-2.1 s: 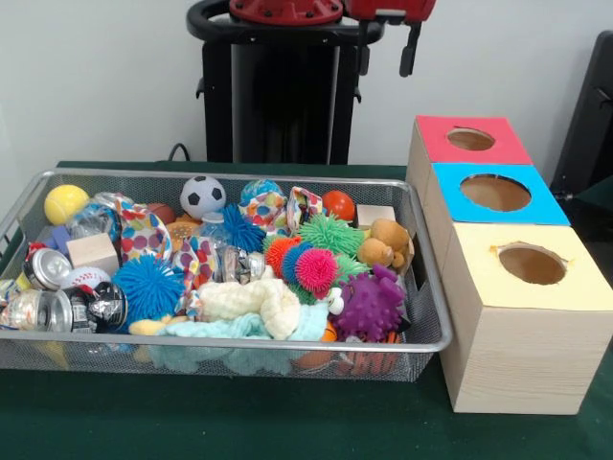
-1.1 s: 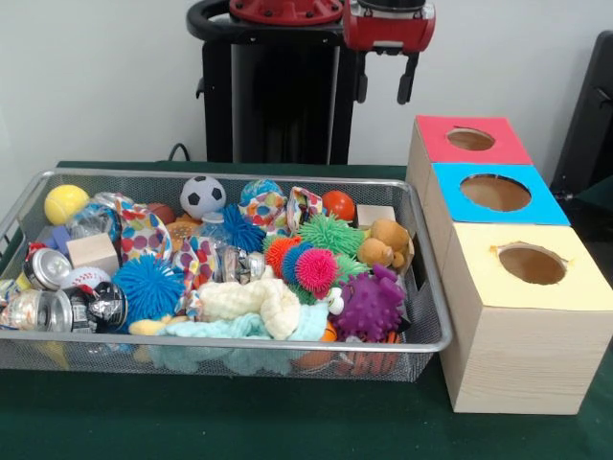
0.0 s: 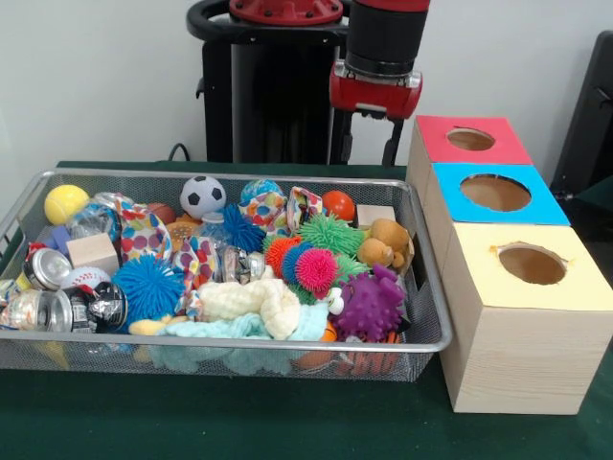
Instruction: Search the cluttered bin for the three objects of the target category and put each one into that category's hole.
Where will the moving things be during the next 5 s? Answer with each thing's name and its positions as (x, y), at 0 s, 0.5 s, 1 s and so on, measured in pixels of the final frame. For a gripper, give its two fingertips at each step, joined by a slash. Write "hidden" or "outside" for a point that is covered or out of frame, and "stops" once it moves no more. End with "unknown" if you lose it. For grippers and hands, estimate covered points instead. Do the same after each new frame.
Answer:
gripper: (376, 161)/(344, 156) (367, 183)/(336, 175) (350, 205)/(321, 194) (329, 229)/(302, 217) (343, 232)/(317, 221) (363, 211)/(336, 200) (383, 206)/(355, 196) (386, 209)/(359, 199) (388, 210)/(361, 200) (400, 211)/(372, 201) (404, 216)/(376, 206)

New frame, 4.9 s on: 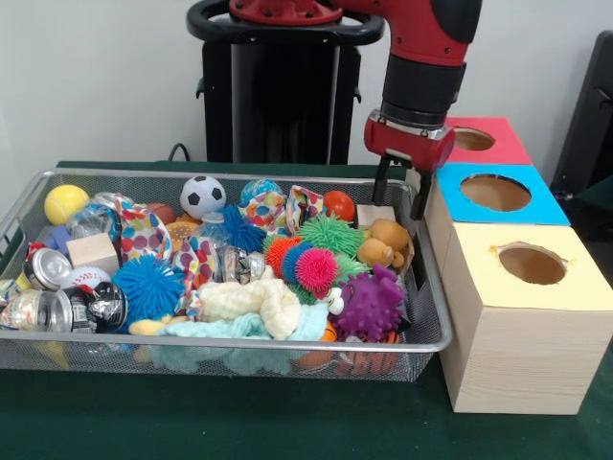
gripper: (404, 215)/(376, 204) (410, 224)/(380, 214) (401, 226)/(372, 216) (380, 229)/(352, 217) (383, 231)/(355, 219) (386, 231)/(359, 220) (385, 236)/(358, 225) (395, 243)/(367, 233) (397, 248)/(369, 239) (398, 259)/(368, 251) (395, 269)/(367, 261)

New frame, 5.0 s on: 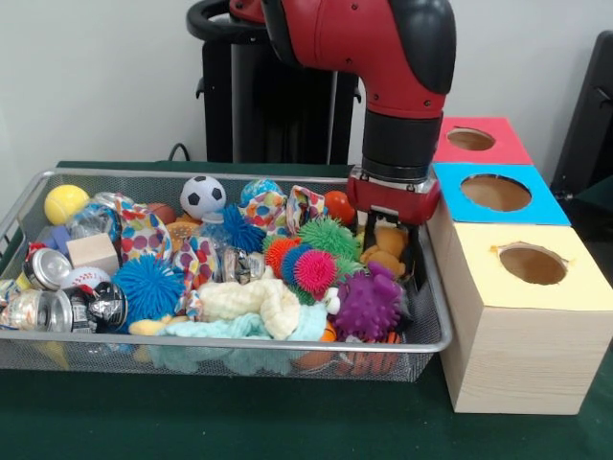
small brown plush bear: (385, 253) (386, 255) (387, 254) (395, 235) (403, 200) (408, 161) (459, 99) (497, 71) (493, 84) (476, 119) (462, 137)
gripper: (395, 269)/(367, 261) (383, 270)/(377, 268) (383, 268)/(378, 267) (394, 247)/(388, 246) (384, 225)/(377, 224) (385, 181)/(379, 180) (456, 109)/(449, 108) (493, 85)/(486, 85) (483, 110)/(476, 109) (469, 132)/(463, 131) (453, 153)/(447, 152)

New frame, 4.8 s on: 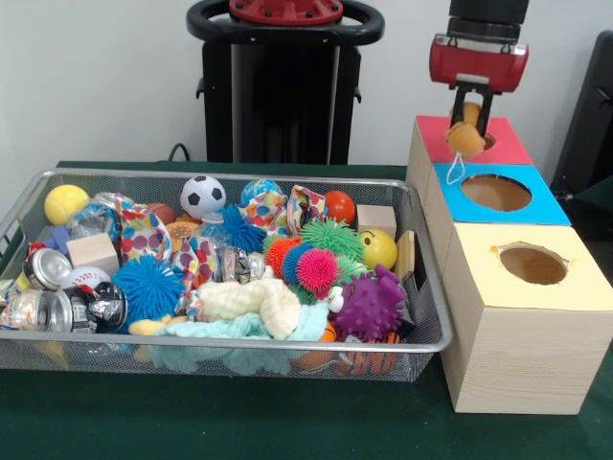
small brown plush bear: (466, 130) (456, 148) (468, 152) (472, 152) stops
gripper: (460, 144)/(453, 142) (448, 161)/(442, 160) (461, 165)/(455, 163) (469, 164)/(463, 163) stops

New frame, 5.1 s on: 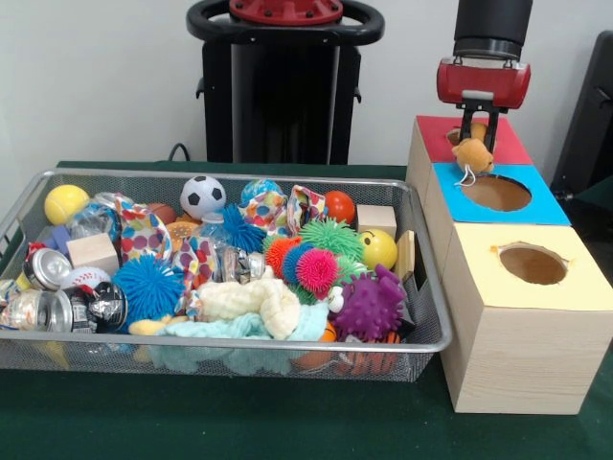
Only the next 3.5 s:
small brown plush bear: (474, 149) (474, 149) (471, 146) (470, 140) (472, 132) stops
gripper: (468, 161)/(462, 160) (468, 161)/(462, 160) (464, 159)/(458, 158) (463, 153)/(457, 152) (467, 142)/(461, 141) (478, 145)/(447, 140) (478, 145)/(447, 140) (477, 133)/(446, 129)

